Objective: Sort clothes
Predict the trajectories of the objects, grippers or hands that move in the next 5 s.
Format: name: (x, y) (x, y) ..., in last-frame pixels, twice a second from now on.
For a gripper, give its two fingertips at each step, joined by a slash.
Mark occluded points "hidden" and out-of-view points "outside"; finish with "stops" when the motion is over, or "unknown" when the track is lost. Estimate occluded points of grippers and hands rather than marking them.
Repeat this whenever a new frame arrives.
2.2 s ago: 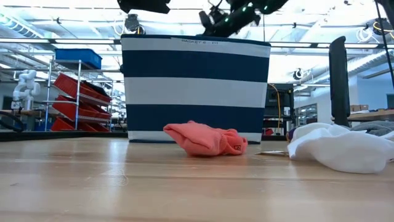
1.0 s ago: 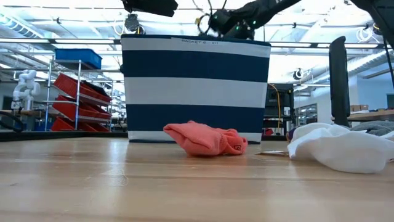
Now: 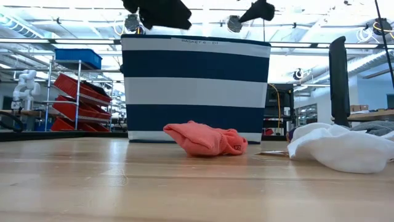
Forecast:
coral socks: (206, 139) (206, 139) (206, 137) (206, 131) (205, 125) (207, 99) (210, 60) (214, 40) (216, 40) (218, 40) (216, 35)
robot's left gripper: (192, 20)/(192, 10) (197, 72)/(199, 66) (191, 115)/(196, 109) (190, 150)/(193, 150) (191, 136)/(191, 136) (195, 62)/(195, 61) (197, 45)/(197, 44) (204, 31)/(204, 29) (206, 28)/(206, 27) (205, 30)/(205, 25) (173, 29)/(172, 20)
robot's right gripper: (238, 0)/(241, 20) outside/(261, 1) outside (261, 11)/(265, 18) (275, 62)/(276, 62) (267, 55)/(269, 59) (231, 3)/(232, 21) (219, 21)/(219, 35) (218, 28)/(219, 34) (219, 31)/(219, 31) (225, 38)/(224, 39)

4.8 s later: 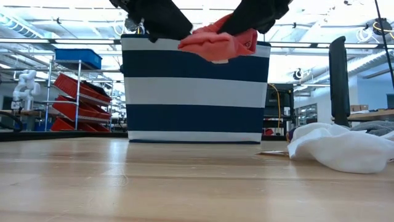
coral socks: (219, 41) (199, 11) (195, 1) hidden hidden hidden hidden hidden hidden hidden hidden
robot's left gripper: (194, 32)/(194, 22) (142, 49)/(143, 47) (131, 31)/(132, 28) (132, 14)/(133, 12) (132, 15)/(134, 12) (134, 19)/(135, 17) (145, 10)/(145, 5) outside (210, 22)/(211, 16) (272, 49)/(279, 41) (311, 111)/(330, 113)
robot's right gripper: (222, 35)/(222, 35) (202, 9)/(202, 9) outside (170, 33)/(170, 33) (163, 48)/(165, 51) (169, 30)/(174, 40) outside/(211, 6) outside outside outside outside

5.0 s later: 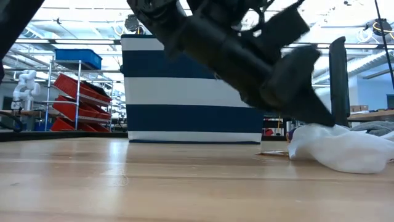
white socks: (344, 148) (344, 148) (344, 149) (343, 149) (339, 148) (326, 128) (315, 69) (284, 59) (268, 61) (265, 65) (250, 43)
robot's left gripper: (311, 111)/(330, 113) (311, 120)/(330, 124) (308, 121)/(327, 125) (300, 128)/(318, 133) (295, 145)/(313, 152) (296, 123)/(297, 124) outside outside outside outside outside
robot's right gripper: outside outside outside outside outside outside outside outside (263, 22)/(259, 35) (248, 13)/(247, 14) (259, 32)/(259, 33)

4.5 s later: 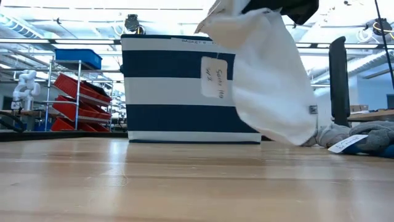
white socks: (265, 65) (250, 43) (235, 21) (223, 14) (220, 25) hidden hidden hidden hidden hidden hidden
robot's left gripper: outside outside (148, 31)/(147, 29) outside outside outside outside outside outside outside outside
robot's right gripper: (248, 13)/(247, 14) (259, 32)/(259, 33) outside outside (212, 32)/(212, 32) (220, 84)/(220, 84) (222, 84)/(225, 85) (216, 66)/(222, 69) (230, 49)/(237, 55) outside outside

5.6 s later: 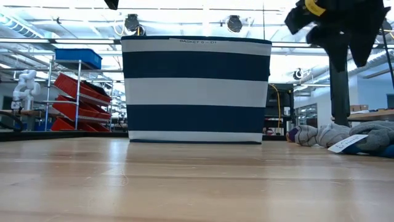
gray and purple socks: (321, 136) (321, 136) (321, 136) (321, 136) (319, 136) (315, 136) (313, 134) (305, 100) (298, 67) (278, 34) (253, 20)
robot's right gripper: (361, 65)/(343, 71) (322, 73)/(323, 78) (324, 102)/(330, 102) (320, 118)/(329, 119) (317, 135)/(326, 138) (312, 141)/(322, 141) (313, 139)/(314, 139) (300, 124)/(301, 124) (291, 80)/(292, 79) (273, 36)/(275, 37) (249, 25)/(250, 26)

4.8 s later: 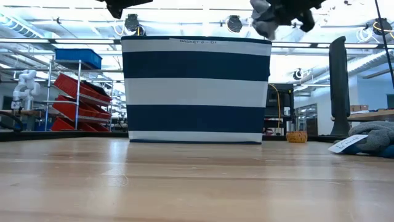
gray and purple socks: (265, 17) (240, 23) hidden hidden hidden hidden hidden hidden hidden hidden hidden
robot's left gripper: outside outside outside (169, 2)/outside (169, 2)/outside outside outside outside outside outside outside
robot's right gripper: (260, 22)/(261, 23) (235, 28)/(236, 29) (221, 47)/(221, 47) (216, 51)/(222, 54) (224, 51)/(234, 54) (237, 18)/(246, 24) (259, 1)/(261, 18) (312, 16)/(314, 35) (346, 66)/(353, 70) (349, 79)/(357, 80) (370, 115)/(375, 112)

